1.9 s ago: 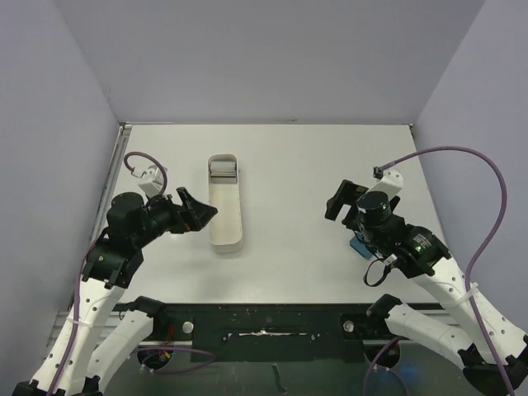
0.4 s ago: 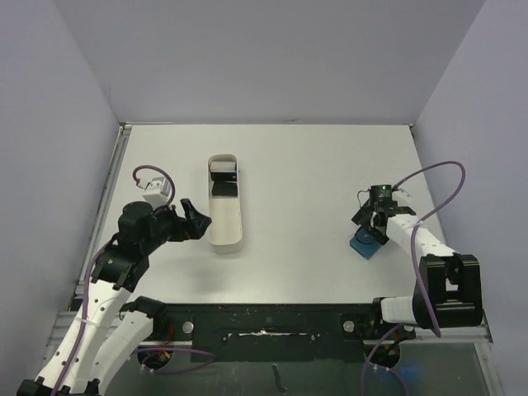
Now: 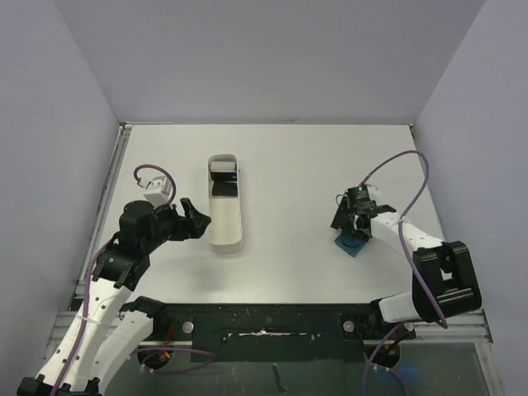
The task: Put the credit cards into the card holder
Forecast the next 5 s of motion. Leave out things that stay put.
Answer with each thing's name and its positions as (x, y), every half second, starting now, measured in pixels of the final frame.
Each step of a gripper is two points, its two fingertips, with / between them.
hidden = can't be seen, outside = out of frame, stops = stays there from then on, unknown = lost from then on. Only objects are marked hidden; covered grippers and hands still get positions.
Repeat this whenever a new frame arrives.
blue card holder: (351, 241) (303, 243) (303, 243) (301, 243) (296, 238) (283, 235) (284, 236) (289, 238) (297, 239) (290, 248) (290, 249)
robot's left gripper: (189, 219)/(209, 218) (197, 221)/(214, 220) (214, 220)/(226, 218) (225, 223)/(235, 222) (249, 229)/(258, 228) (269, 231)/(280, 231) (273, 234)/(281, 234) (282, 235)/(282, 235) (270, 242)/(270, 242) (277, 243)/(277, 243) (282, 239)/(282, 239)
robot's right gripper: (336, 227)/(352, 234) (293, 237)/(306, 238) (314, 236)/(321, 238) (308, 243)/(314, 246) (307, 237)/(307, 237) (293, 233)/(293, 233) (291, 235)/(291, 235) (296, 236)/(296, 236) (310, 238)/(311, 238) (309, 237)/(323, 240) (294, 242)/(308, 243)

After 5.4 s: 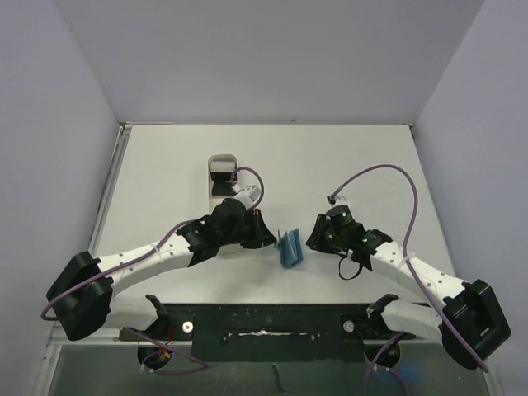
blue card holder: (290, 248) (278, 250) (281, 251) (285, 250) (296, 249) (302, 251) stops
robot's left gripper: (276, 239)/(276, 239) (269, 244)/(269, 244) (270, 241)/(270, 241) (269, 241)/(269, 241) (267, 243)/(276, 243) (280, 245)/(294, 246) (288, 242)/(303, 245) (290, 234)/(304, 237) (293, 238)/(297, 239) stops
robot's right gripper: (308, 243)/(312, 243) (292, 239)/(305, 242) (280, 245)/(295, 248) (292, 246)/(293, 247) (309, 248)/(309, 248) (312, 249)/(312, 249) stops

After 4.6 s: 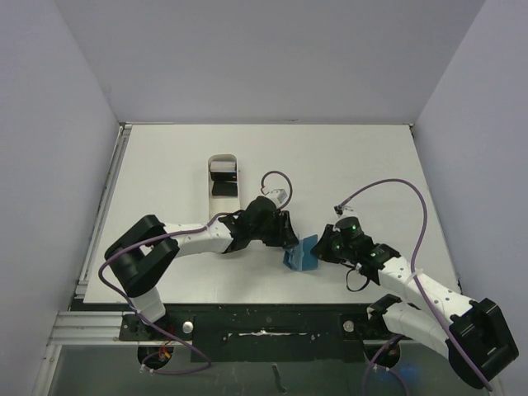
robot's right gripper: (313, 251)/(313, 251) (313, 251)/(313, 252) (313, 252)/(313, 252) (312, 250)/(313, 250) (308, 251)/(308, 251) (308, 251)/(308, 251) (308, 250)/(308, 250) (309, 246)/(317, 247) (304, 243)/(310, 244) (307, 249)/(307, 249) (306, 250)/(306, 250)

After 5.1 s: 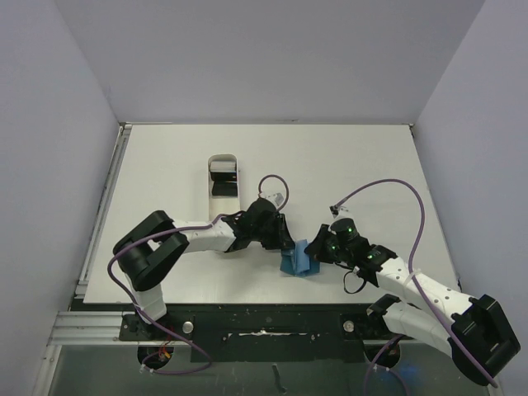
blue card holder: (299, 259) (301, 259) (306, 260) stops
robot's left gripper: (292, 246)/(295, 246) (283, 239)/(293, 238) (301, 238)/(307, 238) (297, 231)/(304, 231) (308, 238)/(310, 238) (302, 249)/(303, 249) (299, 249)/(300, 249) (299, 250)/(300, 250) (298, 250)/(299, 250) (292, 251)/(293, 251) (292, 251)/(293, 251)
robot's right gripper: (306, 250)/(307, 250) (309, 252)/(309, 252) (310, 253)/(310, 253) (316, 244)/(316, 244) (315, 245)/(315, 245) (318, 248)/(318, 248) (329, 254)/(335, 255) (331, 251)/(338, 252) (331, 256)/(338, 258) (329, 253)/(336, 255) (325, 250)/(333, 251)

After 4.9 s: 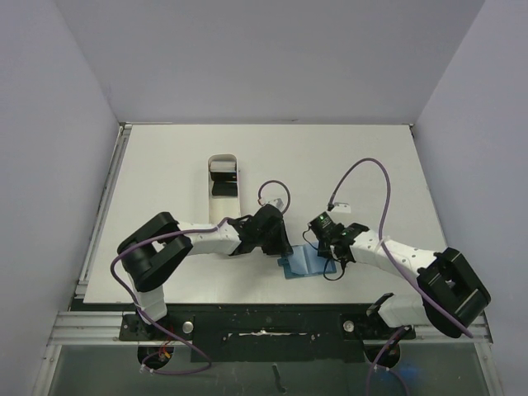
robot's left gripper: (291, 251)/(292, 251) (292, 251)/(293, 251) (292, 249)/(294, 249) (284, 252)/(287, 252) (278, 256)/(286, 257) (271, 262)/(281, 265) (267, 260)/(272, 260) (271, 259)/(274, 259) (249, 222)/(260, 220) (208, 189)/(219, 189) (206, 163)/(218, 168)
robot's right gripper: (326, 251)/(333, 252) (317, 241)/(325, 242) (306, 250)/(315, 250) (301, 257)/(313, 257) (299, 256)/(310, 257) (298, 256)/(310, 257) (299, 257)/(310, 258) (298, 260)/(312, 260) (298, 260)/(312, 260) stops

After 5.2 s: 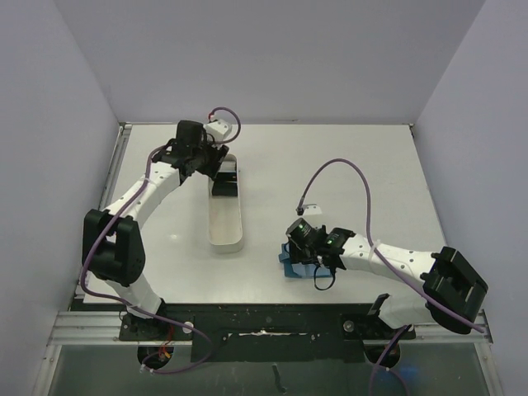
black credit card: (224, 177) (224, 177) (224, 177) (224, 177) (224, 177) (224, 177) (225, 175) (225, 178) (226, 187) (226, 209) (226, 223)
robot's left gripper: (207, 160)/(218, 167) (214, 164)/(222, 174) (218, 167)/(224, 176) (216, 165)/(220, 171) (219, 169)/(220, 170) (219, 170)/(219, 170) (218, 169)/(218, 169) (218, 157)/(218, 157) (223, 159)/(223, 159) (241, 180)/(241, 180) (226, 192)/(232, 196)

